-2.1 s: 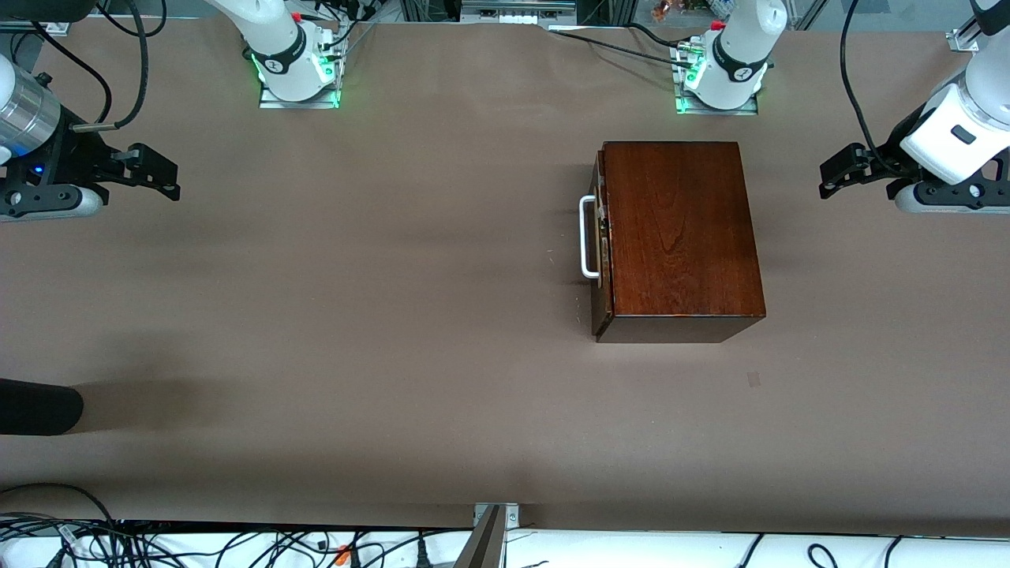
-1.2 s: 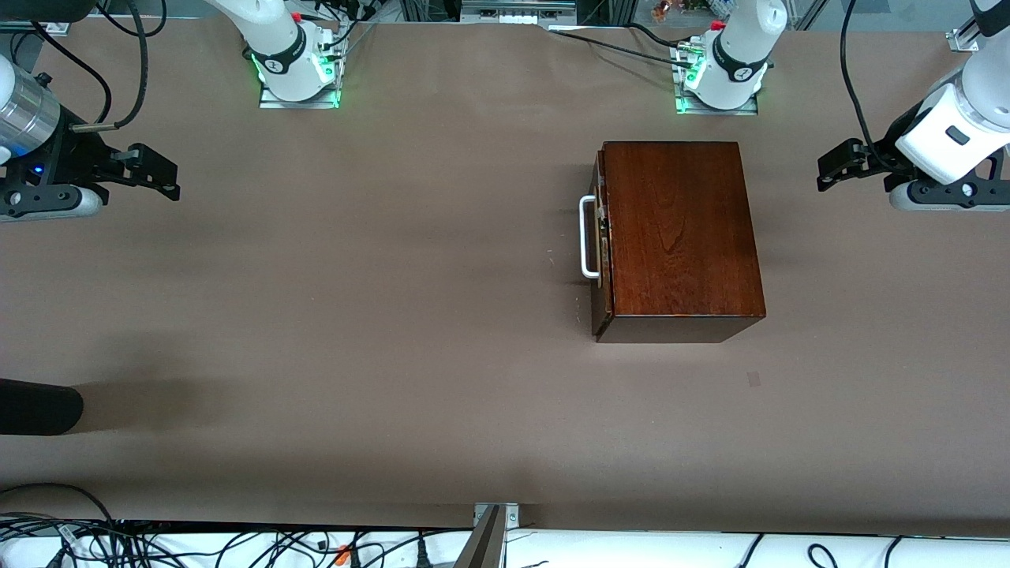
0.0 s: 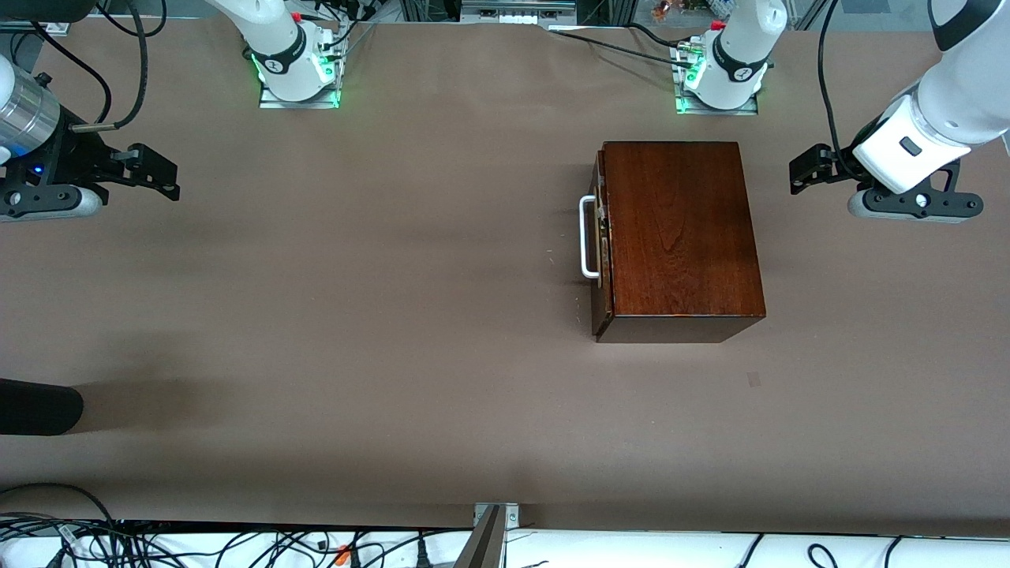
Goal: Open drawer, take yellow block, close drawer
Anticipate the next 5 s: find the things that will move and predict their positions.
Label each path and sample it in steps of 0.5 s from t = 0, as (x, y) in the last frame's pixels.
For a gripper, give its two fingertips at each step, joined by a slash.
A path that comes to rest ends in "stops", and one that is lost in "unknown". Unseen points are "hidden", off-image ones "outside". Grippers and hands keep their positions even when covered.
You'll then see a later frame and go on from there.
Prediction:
robot's left gripper: (795, 187)/(856, 192) (734, 180)/(795, 191) (602, 190)/(659, 194) (549, 197)/(598, 199) (551, 210)/(597, 210) (552, 215)/(597, 214) (550, 218)/(593, 216) (553, 221)/(596, 219) (550, 226)/(593, 223) (546, 228)/(588, 225) (520, 228)/(564, 223)

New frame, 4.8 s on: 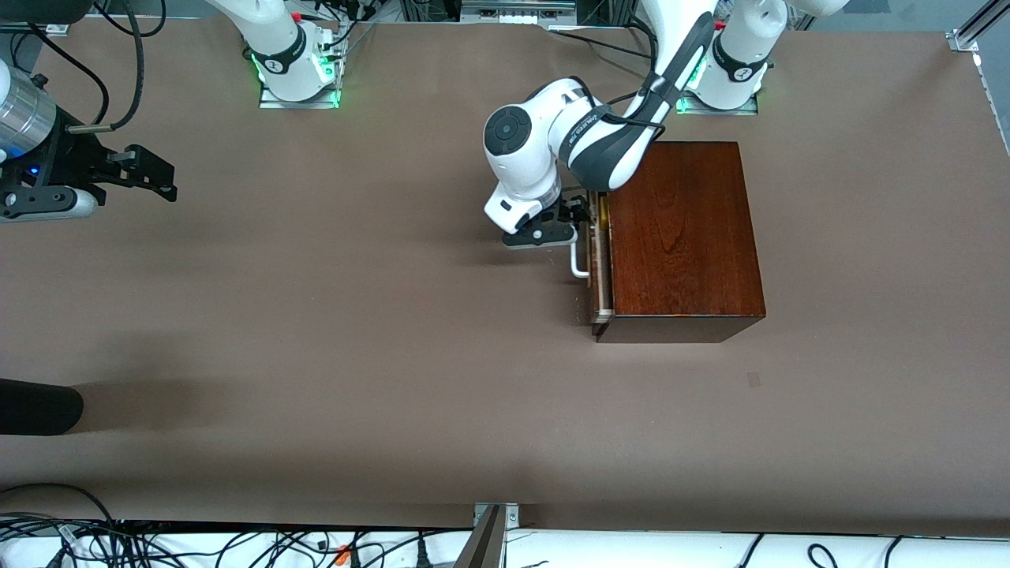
wooden drawer with white handle: (653, 238) (627, 238) (617, 238) stops
robot's left gripper: (532, 229)/(575, 225) (501, 220)/(544, 216) (492, 220)/(536, 216) (502, 207)/(548, 205) (621, 199)/(680, 200) (783, 200)/(847, 205) (825, 207)/(890, 209) (833, 175)/(896, 174) stops
robot's right gripper: (106, 199)/(171, 195) (106, 199)/(171, 195) (106, 199)/(171, 196) (106, 199)/(170, 196) (105, 199)/(170, 196) (140, 200)/(204, 191) (273, 192)/(329, 169) (464, 175)/(500, 138) (565, 199)/(579, 160) (571, 221)/(575, 183) (571, 223)/(573, 185)

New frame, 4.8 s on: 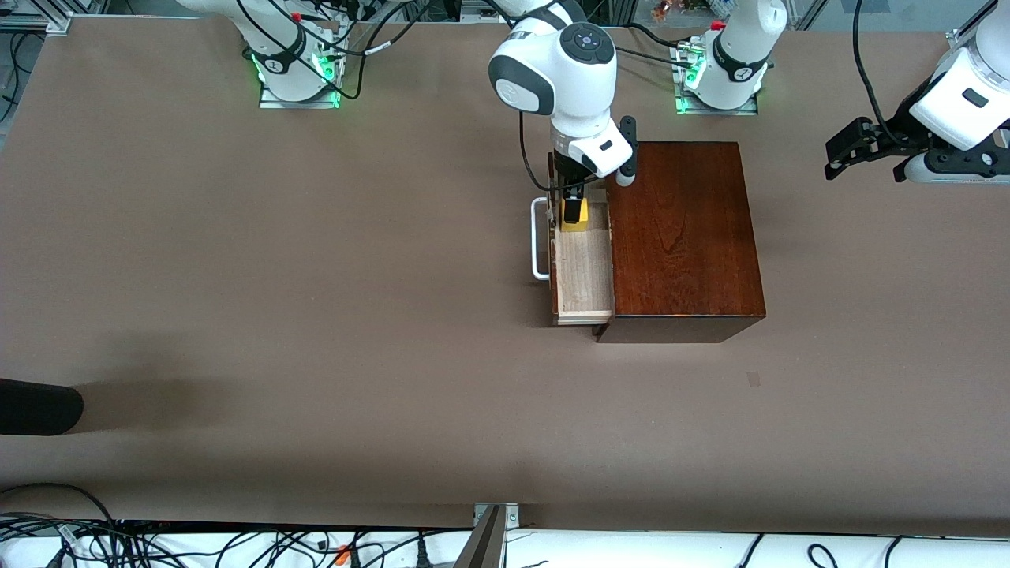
yellow block: (574, 213) (574, 213) (574, 213) (574, 213) (570, 196) (460, 222) (320, 261) (246, 280) (236, 294) (257, 296) (274, 295)
robot's left gripper: (829, 174)/(893, 175) (825, 173)/(889, 175) (824, 170)/(887, 172) (825, 166)/(889, 168) (825, 165)/(890, 167) (824, 164)/(888, 167) (811, 162)/(876, 166) (755, 155)/(817, 167) (688, 151)/(745, 174) (599, 134)/(630, 179) (529, 174)/(530, 222)
robot's right gripper: (571, 221)/(574, 183) (572, 229)/(573, 191) (571, 231)/(572, 198) (572, 226)/(573, 205) (568, 209)/(572, 186) (435, 236)/(456, 210) (290, 259)/(320, 237) (214, 284)/(245, 265) (215, 294)/(243, 281) (246, 301)/(272, 296) (261, 297)/(286, 295)

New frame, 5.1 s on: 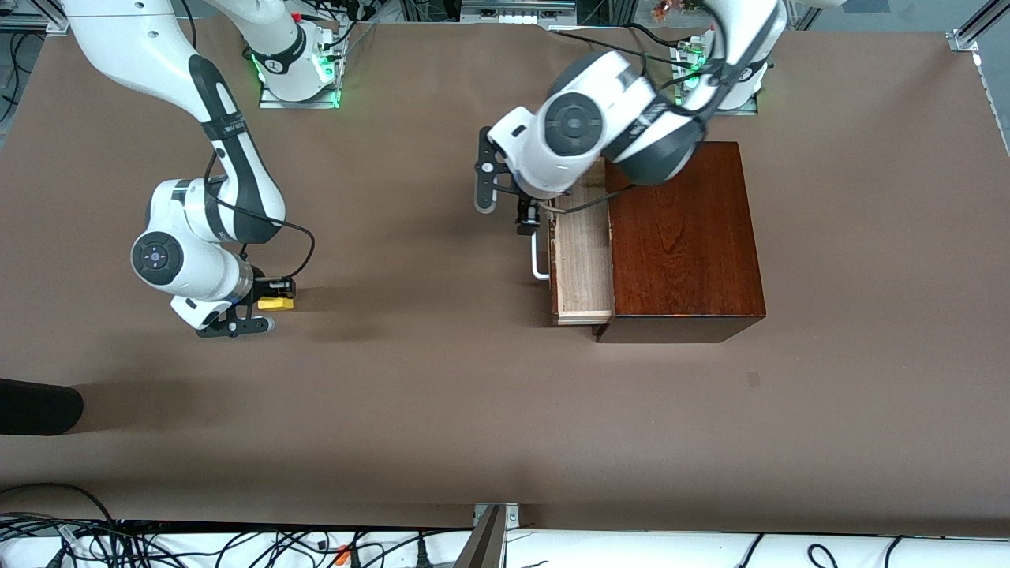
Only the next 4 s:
wooden drawer with white handle: (615, 238) (624, 238) (633, 238) (651, 238) (661, 238) stops
robot's left gripper: (524, 174)/(523, 222) (533, 192)/(524, 234) (556, 201)/(549, 244) (585, 205)/(582, 250) (594, 207)/(592, 252) (596, 207)/(595, 253) (663, 179)/(692, 229) (753, 156)/(814, 190) (812, 172)/(884, 192)
robot's right gripper: (262, 296)/(287, 294) (265, 296)/(288, 294) (255, 295)/(282, 294) (220, 311)/(265, 308) (183, 265)/(237, 257) (151, 231)/(210, 221) (119, 223)/(181, 214) stops

